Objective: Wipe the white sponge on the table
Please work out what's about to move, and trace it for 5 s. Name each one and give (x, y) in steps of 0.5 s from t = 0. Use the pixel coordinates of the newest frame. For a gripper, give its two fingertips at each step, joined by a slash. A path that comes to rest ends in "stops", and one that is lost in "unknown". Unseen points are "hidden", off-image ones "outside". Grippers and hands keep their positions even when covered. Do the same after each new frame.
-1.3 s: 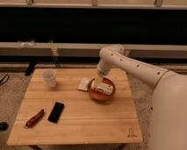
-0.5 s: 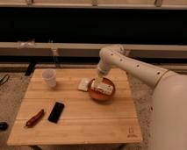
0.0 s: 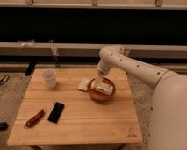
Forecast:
robot's right gripper: (94, 86)/(97, 71) (94, 86)/(97, 71) (94, 86)/(97, 71) (92, 86)/(94, 71) (86, 86)/(86, 72) (81, 87)/(81, 73) (80, 88)/(79, 75) (80, 87)/(79, 75) (82, 88)/(81, 76) (82, 87)/(82, 78) (79, 83)/(79, 81)

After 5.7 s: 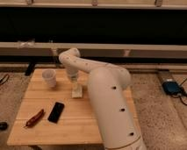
white sponge: (77, 91) (71, 98) (66, 99) (71, 95) (77, 91) (82, 96) (81, 102) (76, 105) (69, 103) (70, 97) (75, 91)
robot's right gripper: (73, 88)/(72, 87) (67, 93)/(66, 92) (60, 95)/(60, 94) (64, 88)/(63, 87) (73, 87)/(73, 86) (80, 91)/(80, 90) (77, 97)/(77, 96) (71, 101)/(70, 100) (64, 98)/(63, 97) (64, 93)/(64, 93) (71, 87)/(71, 86)

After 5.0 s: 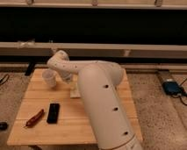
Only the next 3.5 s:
white sponge: (75, 91) (80, 94) (81, 99) (76, 104) (71, 103) (69, 98) (71, 96) (73, 94)
robot's right gripper: (71, 87)/(71, 86) (77, 89)/(77, 89) (76, 95)/(75, 94) (70, 101)/(70, 100) (65, 100)/(64, 99) (64, 94)/(62, 90) (72, 93)/(67, 81) (73, 96)/(67, 83)

